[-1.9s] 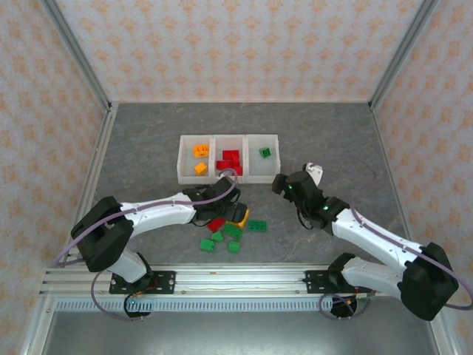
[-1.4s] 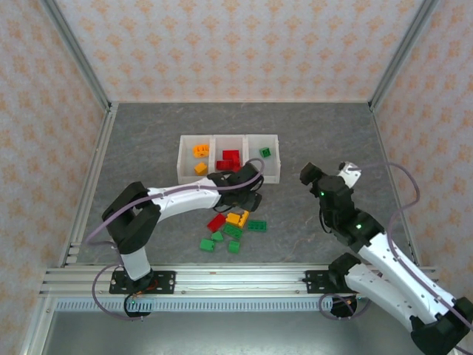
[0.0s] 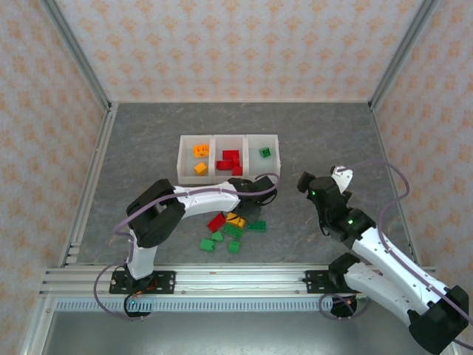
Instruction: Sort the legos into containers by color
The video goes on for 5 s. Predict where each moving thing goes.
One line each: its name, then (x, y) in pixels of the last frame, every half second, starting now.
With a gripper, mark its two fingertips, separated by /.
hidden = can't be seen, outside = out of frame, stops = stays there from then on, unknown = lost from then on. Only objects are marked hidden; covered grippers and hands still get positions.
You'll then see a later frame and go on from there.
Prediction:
narrow orange brick: (242, 220) hidden hidden hidden hidden (190, 163) stops
stepped orange brick: (233, 219) (233, 219) (233, 219) (233, 219) (233, 219) (233, 219) (233, 219) (232, 218) (229, 207) (223, 189) (218, 170)
robot's left gripper: (243, 209)/(250, 213) (249, 206)/(251, 207) (221, 157)/(223, 157) (194, 140)/(196, 140) (183, 142)/(197, 140) (174, 157)/(199, 152) (171, 191)/(196, 184) (159, 179)/(184, 171) (156, 186)/(182, 180) (161, 182)/(187, 179) (147, 179)/(173, 174)
robot's right gripper: (309, 175)/(335, 187) (311, 175)/(336, 187) (312, 176)/(338, 187) (312, 176)/(338, 187) (310, 177)/(337, 187) (289, 175)/(316, 181) (252, 198)/(275, 196) (234, 220)/(252, 208) (229, 220)/(243, 210) (235, 213)/(242, 208) (220, 185)/(227, 182)

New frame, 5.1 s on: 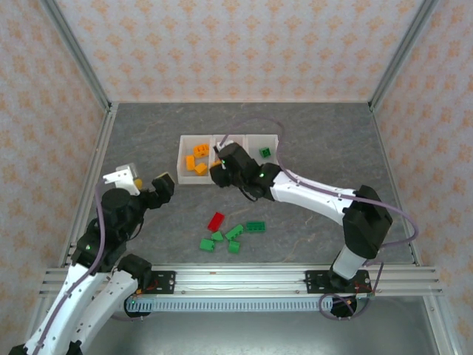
stepped orange brick: (217, 166) (188, 146) (199, 158) stops
robot's left gripper: (141, 180)/(167, 174) (136, 182)/(162, 175) (137, 181)/(163, 175) (144, 180)/(169, 176) (146, 180)/(171, 176) (147, 179)/(172, 175) (150, 179)/(174, 175) stops
robot's right gripper: (215, 171)/(222, 168) (186, 150)/(192, 148) (175, 147)/(194, 143) (192, 144)/(221, 140) (250, 190)/(271, 166) (258, 229)/(259, 203) (255, 234)/(253, 211) (254, 235)/(252, 219) (251, 220)/(251, 214) (254, 163)/(258, 159) (251, 160)/(262, 153)

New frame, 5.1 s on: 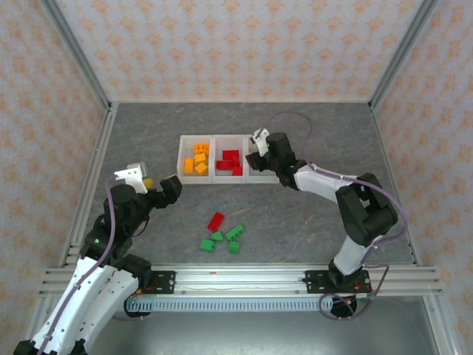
long red brick: (216, 222) (216, 222) (216, 222) (216, 222) (214, 222) (212, 217) (214, 201) (218, 180) (220, 163) stops
robot's left gripper: (151, 180)/(176, 176) (159, 183)/(183, 179) (201, 205)/(226, 210) (207, 208)/(227, 215) (208, 214)/(223, 219) (213, 217)/(220, 219) (216, 165)/(224, 166) (222, 148)/(231, 149) (212, 142)/(238, 145) (221, 182)/(246, 192) (235, 212)/(252, 224)
robot's right gripper: (250, 155)/(262, 148) (264, 145)/(289, 136) (287, 146)/(316, 145) (286, 157)/(314, 155) (285, 158)/(312, 157) (286, 157)/(314, 156) (285, 158)/(313, 155) (285, 158)/(312, 155) (284, 159)/(311, 155) (297, 151)/(325, 154) (303, 164)/(330, 168)

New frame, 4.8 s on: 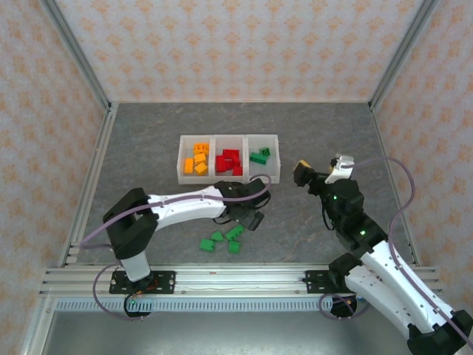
long green brick: (234, 232) (234, 232) (234, 232) hidden hidden hidden hidden (260, 155) stops
robot's left gripper: (235, 206)/(253, 219) (236, 215)/(252, 227) (234, 227)/(246, 237) (237, 227)/(241, 230) (254, 164)/(259, 166) (254, 149)/(259, 150) (250, 146)/(267, 150) (221, 172)/(248, 179) (224, 215)/(248, 226) (234, 237)/(255, 244) (223, 242)/(244, 246)
robot's right gripper: (303, 162)/(329, 165) (301, 165)/(328, 169) (302, 165)/(329, 169) (302, 164)/(330, 169) (304, 164)/(331, 169) (305, 164)/(332, 169) (305, 164)/(332, 169) (304, 166)/(330, 172) (304, 169)/(330, 176) (304, 173)/(329, 180) (303, 174)/(329, 181)

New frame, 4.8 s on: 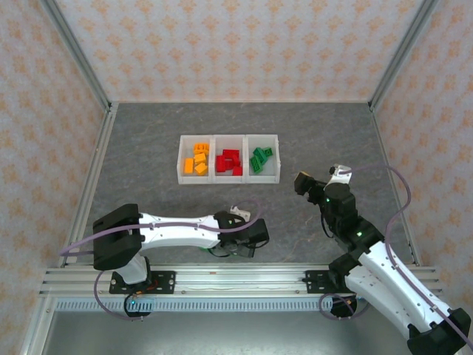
square green brick: (234, 249) hidden hidden hidden hidden hidden (264, 170) stops
robot's left gripper: (226, 241)/(247, 246) (225, 245)/(242, 248) (230, 244)/(240, 246) (242, 227)/(250, 229) (260, 154)/(267, 155) (259, 156)/(269, 157) (254, 154)/(273, 157) (232, 184)/(255, 188) (220, 224)/(241, 236) (206, 228)/(227, 237) (203, 232)/(220, 238)

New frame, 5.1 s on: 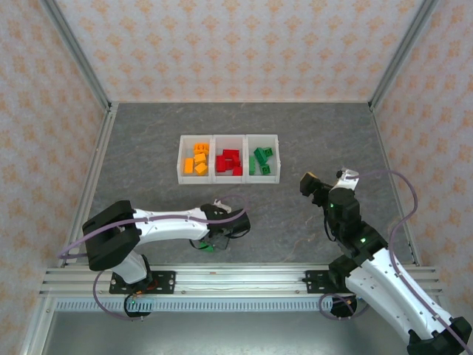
robot's left gripper: (204, 232)/(220, 238) (206, 232)/(220, 237) (210, 232)/(220, 235) (229, 190)/(239, 192) (255, 149)/(265, 151) (250, 147)/(271, 152) (224, 164)/(250, 168) (206, 216)/(233, 220) (191, 242)/(216, 242) (195, 245)/(213, 246) (204, 240)/(215, 241)

